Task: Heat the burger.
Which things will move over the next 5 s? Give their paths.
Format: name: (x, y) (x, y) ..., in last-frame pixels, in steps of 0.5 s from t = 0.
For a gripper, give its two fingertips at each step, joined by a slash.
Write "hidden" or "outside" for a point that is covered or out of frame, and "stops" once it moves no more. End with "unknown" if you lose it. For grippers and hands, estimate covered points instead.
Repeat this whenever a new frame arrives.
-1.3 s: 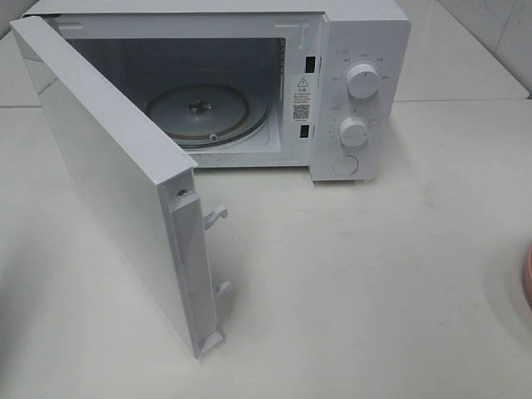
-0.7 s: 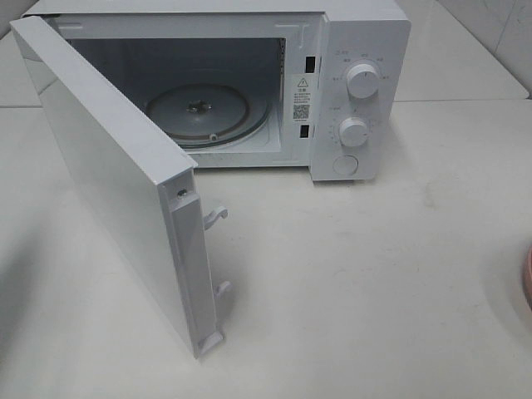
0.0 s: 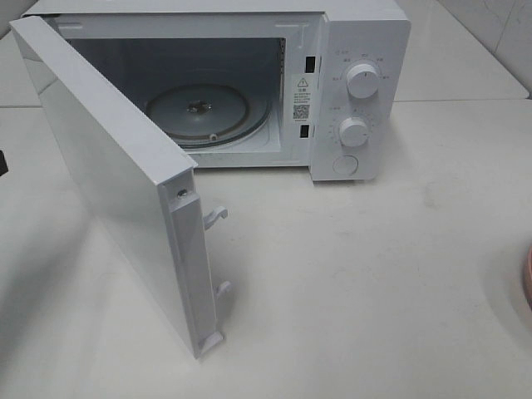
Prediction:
white microwave door: (121, 177) (136, 169) (181, 128) (178, 108) (178, 103) stops
black robot gripper: outside (73, 120)/(81, 166) (133, 103)/(149, 146) (187, 88)/(215, 128) (236, 79)/(272, 114) (264, 77)/(303, 107) (266, 72)/(306, 101) (288, 158)/(305, 185) (265, 228)/(272, 261) (139, 199)/(150, 244) outside

